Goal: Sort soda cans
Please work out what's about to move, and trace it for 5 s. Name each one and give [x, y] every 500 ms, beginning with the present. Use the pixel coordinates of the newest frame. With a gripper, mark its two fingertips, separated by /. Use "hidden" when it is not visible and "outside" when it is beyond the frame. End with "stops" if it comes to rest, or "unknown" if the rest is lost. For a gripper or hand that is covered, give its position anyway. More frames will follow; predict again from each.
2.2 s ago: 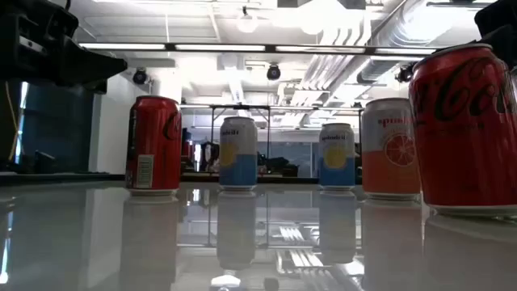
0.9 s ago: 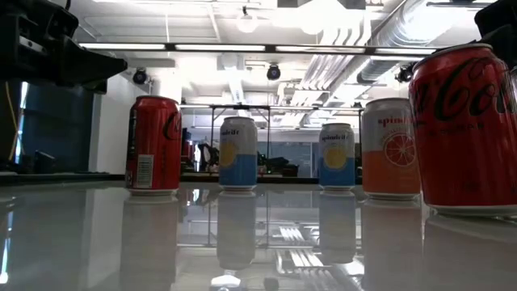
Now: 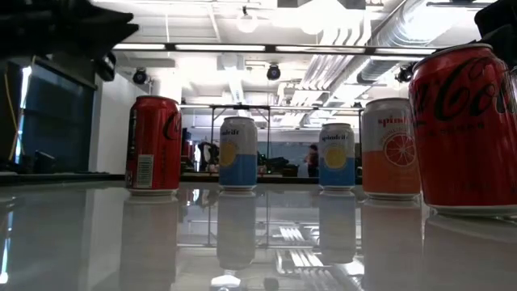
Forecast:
red Coca-Cola can: [153, 146] [153, 146] [153, 146] [155, 146] [157, 146] [193, 114] [236, 74] [286, 48] [361, 79] [436, 109] [449, 115]
robot's left gripper: [141, 29]/[137, 22] [176, 59]/[160, 28] [202, 69]/[190, 52] [149, 90]/[157, 71] [150, 129]/[169, 123] [166, 137]/[186, 133] [201, 101]/[212, 80] [305, 41]/outside [411, 98]/[500, 48] [416, 109]/outside outside

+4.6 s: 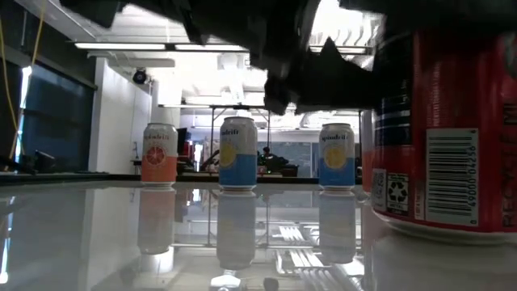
red Coca-Cola can: [451, 116] [448, 115] [446, 114] [446, 114] [446, 114] [446, 114] [446, 114] [448, 113] [448, 113] [479, 108] [499, 105]
robot's left gripper: [416, 92]/outside [349, 2]/outside [241, 66]/[270, 28] [234, 74]/[261, 40] [205, 70]/[230, 31] [194, 75]/[216, 35] [192, 78]/[215, 38] [193, 77]/[216, 37] [192, 77]/[214, 34] [191, 75]/[212, 31] [190, 74]/[210, 29]
robot's right gripper: [432, 84]/[432, 84] [432, 84]/[432, 84] outside outside outside outside/[357, 10] [469, 28]/[356, 65] [494, 92]/[366, 114] [480, 108]/[375, 124] outside/[369, 36] [455, 45]/[379, 73]

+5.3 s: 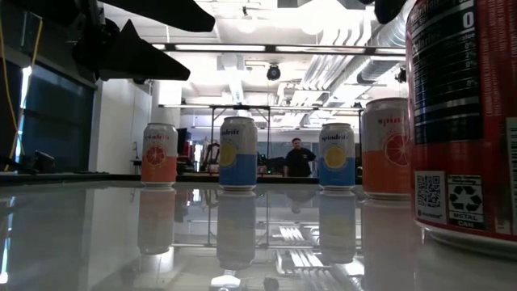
robot's right gripper: [511, 16]/[383, 71] outside/[408, 145] outside/[414, 112] outside outside outside outside outside outside/[438, 30] [423, 79]/[401, 108] [440, 114]/[413, 139]

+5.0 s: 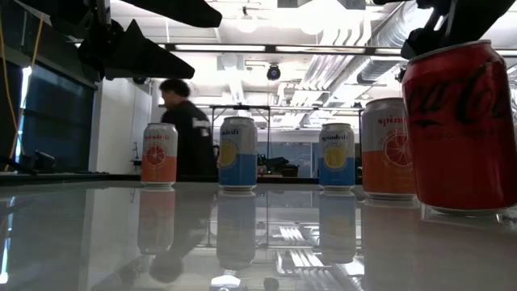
red Coca-Cola can: [459, 128] [459, 133] [459, 133] [460, 133] [444, 114] [378, 0] hidden hidden hidden hidden hidden
robot's left gripper: [195, 73]/[218, 26] [195, 73]/[219, 26] [195, 73]/[219, 26] [195, 74]/[219, 25] [195, 74]/[219, 25] [196, 72]/[220, 20] [203, 75]/[231, 27] [220, 72]/[250, 23] [222, 70]/[251, 20] [227, 71]/[253, 13] [232, 62]/outside
robot's right gripper: [440, 114]/[413, 139] [425, 100]/[401, 118] [423, 79]/[395, 111] [462, 144]/[429, 158] [440, 138]/[413, 153] outside outside outside outside outside outside

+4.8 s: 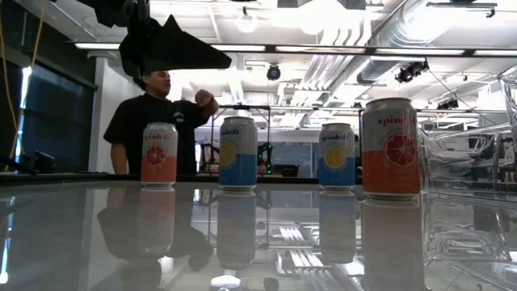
robot's left gripper: [232, 62]/[256, 0] [232, 62]/outside [240, 48]/outside [290, 44]/outside outside outside outside outside [356, 58]/[356, 58] [221, 117]/[221, 117] [268, 90]/[268, 90]
robot's right gripper: outside outside outside outside outside outside outside outside outside [421, 26]/[402, 46] [400, 58]/[379, 86]

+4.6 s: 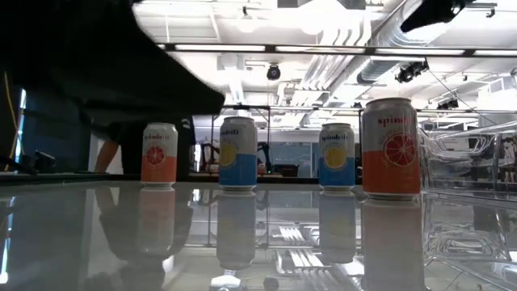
orange and white Spindrift can: [391, 150] [392, 150] [392, 150] [402, 137] [449, 76] [496, 62] [515, 111] hidden hidden hidden hidden
robot's left gripper: [222, 106]/[222, 106] [282, 96]/[282, 96] [294, 129]/[294, 129] [294, 131]/[294, 131] [294, 130]/[294, 130] [297, 124]/[297, 124] [297, 124]/[297, 124] [298, 125]/[298, 125] [299, 126]/[299, 126] [274, 56]/[274, 56] [173, 73]/[182, 68]
robot's right gripper: [420, 32]/[399, 55] [395, 63]/[374, 89] [378, 132]/[362, 142] [389, 159]/[372, 164] [400, 62]/[388, 81] [502, 73]/[495, 94] outside outside outside [504, 43]/[463, 84] [459, 44]/[421, 80]

